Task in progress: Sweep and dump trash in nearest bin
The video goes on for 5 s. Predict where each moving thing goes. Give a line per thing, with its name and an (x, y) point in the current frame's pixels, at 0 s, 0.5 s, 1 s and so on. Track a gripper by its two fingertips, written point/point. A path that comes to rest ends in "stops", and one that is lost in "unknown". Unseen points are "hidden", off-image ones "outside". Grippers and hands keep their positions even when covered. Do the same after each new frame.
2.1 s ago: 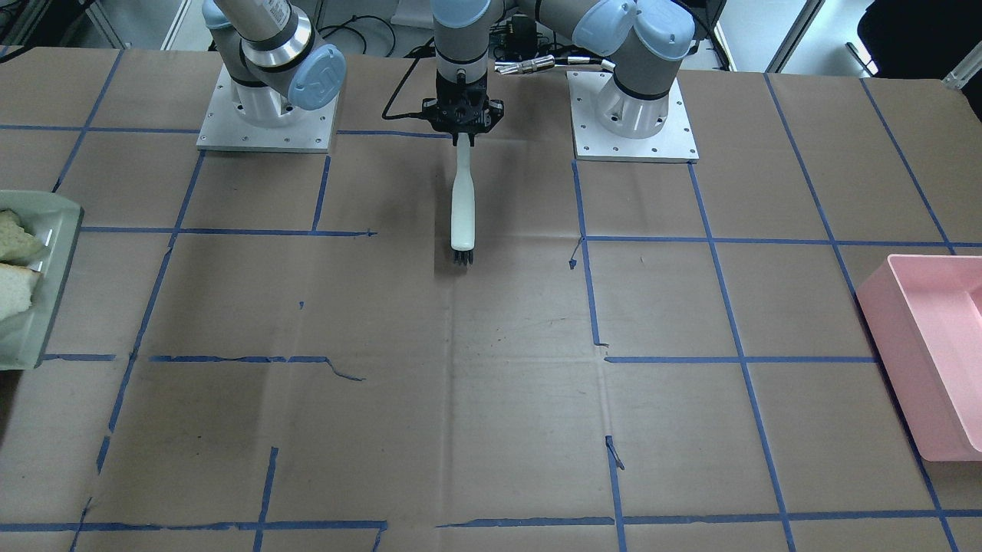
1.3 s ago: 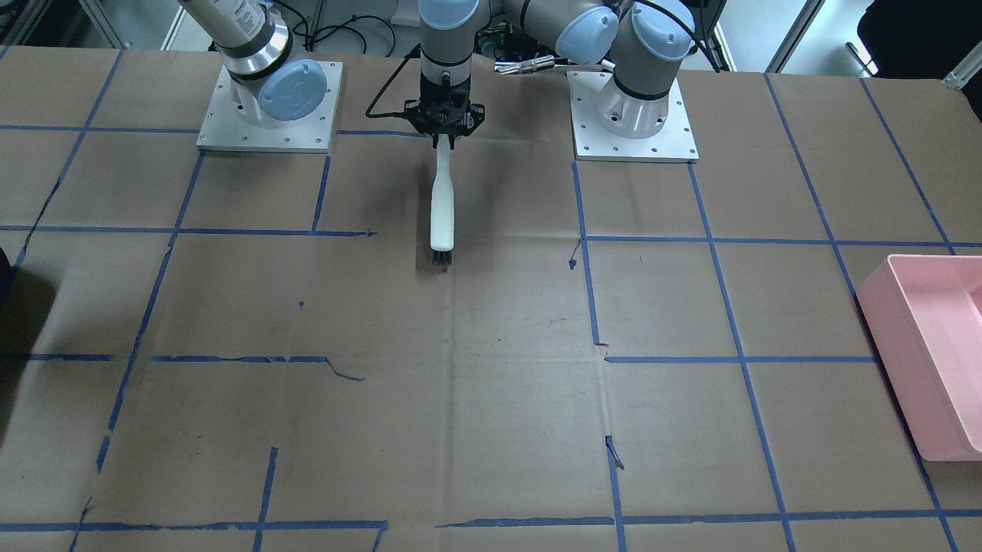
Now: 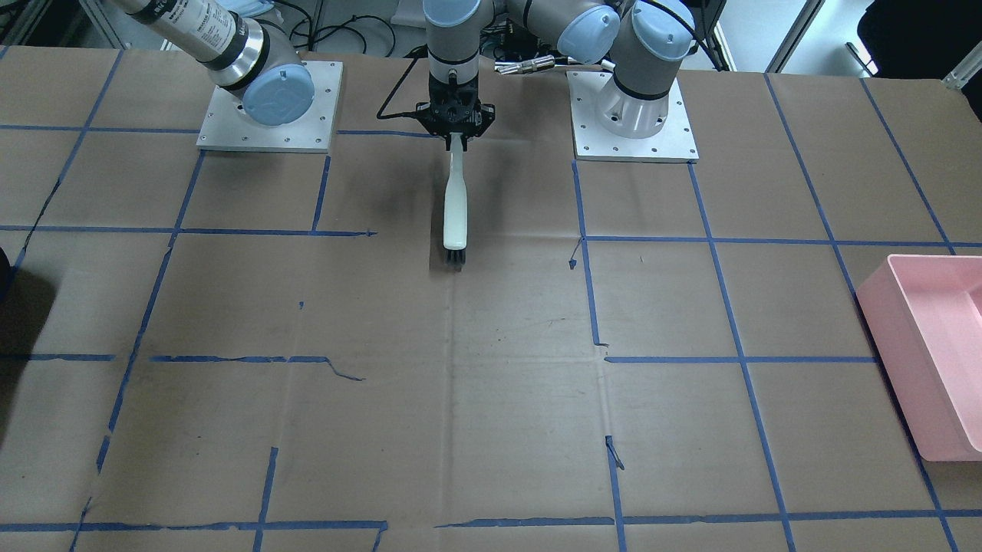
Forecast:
robot's left gripper: (464, 149)/(450, 148) (464, 150)/(450, 150) (464, 151)/(450, 151) (467, 151)/(448, 151) (473, 151)/(443, 151) (474, 150)/(430, 150) (491, 161)/(439, 156) (549, 169)/(493, 159) (610, 174)/(549, 164) (649, 141)/(582, 132) (672, 143)/(605, 137)

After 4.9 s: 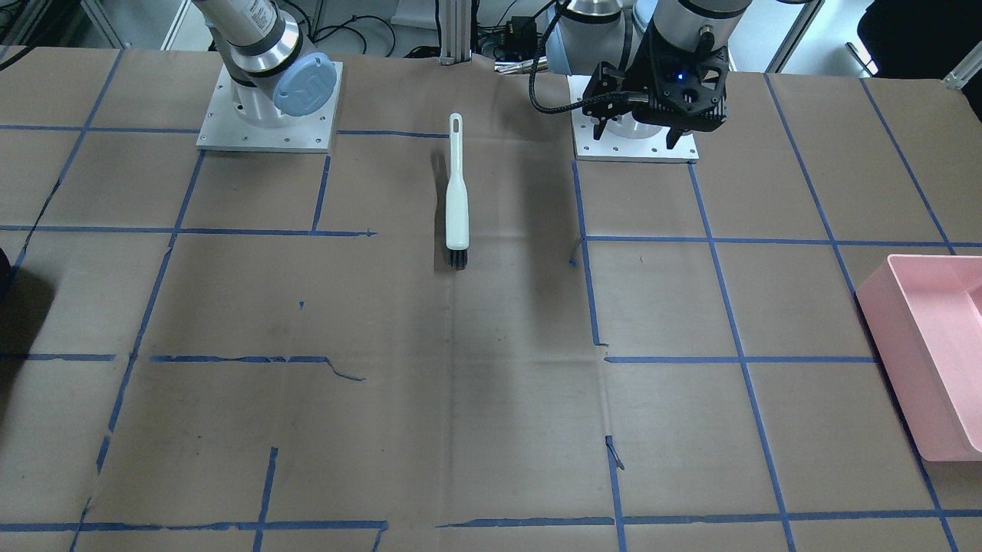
pale green dustpan: hidden hidden hidden (18, 391) (99, 415) (207, 432) (292, 424) (365, 419) (400, 422) (434, 425) (454, 430)
robot's left gripper: (668, 143)/(601, 136) (698, 152)/(629, 150) (677, 156)/(610, 150) (673, 166)/(607, 156) (688, 166)/(620, 159) (687, 166)/(620, 160) (687, 167)/(620, 162) (686, 168)/(618, 162) (682, 169)/(615, 165) (671, 177)/(605, 172) (668, 184)/(602, 179)
robot's right gripper: outside outside outside outside outside (155, 335)/(124, 347) (278, 313)/(251, 322) (362, 302)/(337, 307) (413, 307)/(390, 309) (447, 318)/(426, 319) (454, 330)/(434, 332)

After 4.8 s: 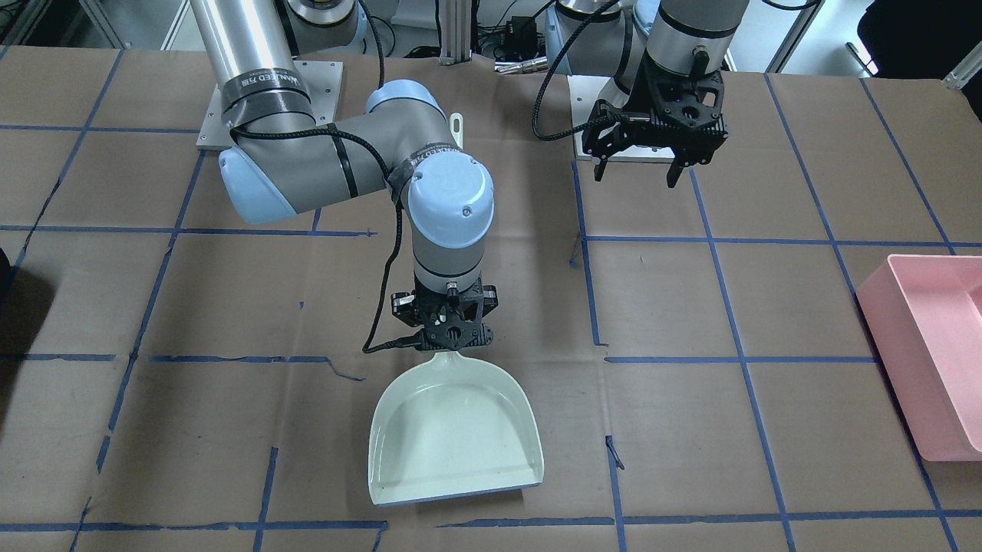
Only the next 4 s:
robot's left gripper: (667, 183)/(601, 178) (669, 183)/(602, 177) (672, 184)/(606, 179) (683, 177)/(614, 172) (688, 158)/(617, 153) stops
robot's right gripper: (453, 325)/(432, 327) (456, 341)/(436, 342) (457, 351)/(437, 351) (460, 352)/(438, 353) (469, 351)/(415, 352) (430, 311)/(363, 310) (331, 238)/(256, 242) (263, 180)/(185, 182) (262, 170)/(184, 171)

